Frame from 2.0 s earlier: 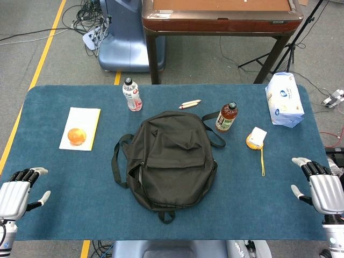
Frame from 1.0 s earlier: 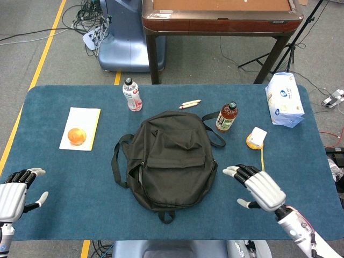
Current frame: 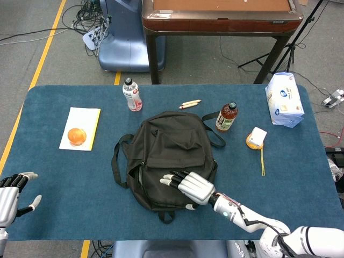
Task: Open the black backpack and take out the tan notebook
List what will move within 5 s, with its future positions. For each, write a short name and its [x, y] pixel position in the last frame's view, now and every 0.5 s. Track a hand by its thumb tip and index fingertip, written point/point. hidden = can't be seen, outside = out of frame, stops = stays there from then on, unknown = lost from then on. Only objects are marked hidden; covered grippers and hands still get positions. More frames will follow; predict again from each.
left robot hand: [40, 196]/[38, 176] [38, 196]/[35, 176] [39, 195]/[36, 175] [49, 190]/[48, 169] [78, 189]/[81, 171] [106, 195]/[112, 181] [128, 199]/[136, 187] [137, 199]/[147, 189] [142, 193]/[159, 178] [146, 189]/[165, 173] [148, 185]/[168, 170]
right robot hand: [186, 206]/[160, 181] [180, 199]/[156, 176] [174, 186]/[162, 172] [170, 171]/[165, 161] [167, 155]/[164, 146] [162, 147]/[160, 138] [160, 147]/[158, 138] [161, 147]/[159, 138] [160, 150]/[157, 140] stops

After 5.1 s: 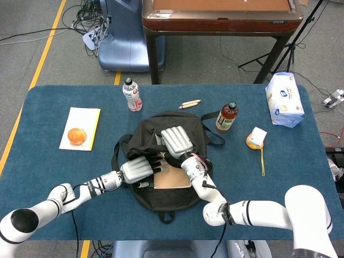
tan spiral notebook: [172, 166] [172, 166] [174, 166] [175, 166] [176, 166] [177, 164] [178, 163] [178, 163] [176, 165] [167, 171] [148, 177]
left robot hand: [148, 184]/[168, 170] [152, 184]/[172, 171] [157, 185]/[176, 169] [157, 185]/[177, 170] [160, 186]/[180, 169] [164, 185]/[178, 168] [166, 181]/[174, 170] [167, 180]/[173, 174] [163, 180]/[169, 175] [148, 177]/[155, 174] [130, 171]/[137, 167]
right robot hand: [160, 152]/[158, 143] [162, 153]/[160, 144] [161, 152]/[159, 142] [162, 151]/[160, 142] [163, 150]/[161, 141] [164, 150]/[162, 141] [163, 150]/[161, 141] [164, 149]/[162, 140] [164, 147]/[163, 138] stops

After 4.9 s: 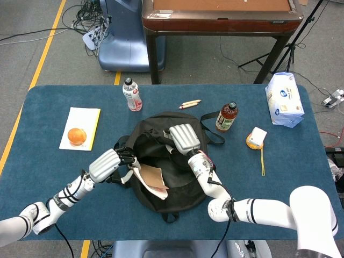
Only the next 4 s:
tan spiral notebook: [149, 177] [141, 177] [126, 163] [109, 140] [114, 133] [122, 133] [129, 149] [133, 168] [133, 168]
left robot hand: [132, 171]/[139, 168] [121, 167]/[130, 163] [107, 152]/[116, 146] [89, 128]/[96, 119] [102, 121]/[106, 111] [117, 123]/[121, 114] [129, 147]/[133, 131] [111, 163]/[113, 129] [76, 161]/[72, 133]
right robot hand: [166, 146]/[165, 137] [164, 155]/[162, 146] [167, 156]/[166, 147] [171, 160]/[169, 152] [184, 165]/[172, 138] [215, 157]/[206, 123] [233, 152]/[227, 117] [251, 158]/[246, 126] [267, 167]/[263, 147]

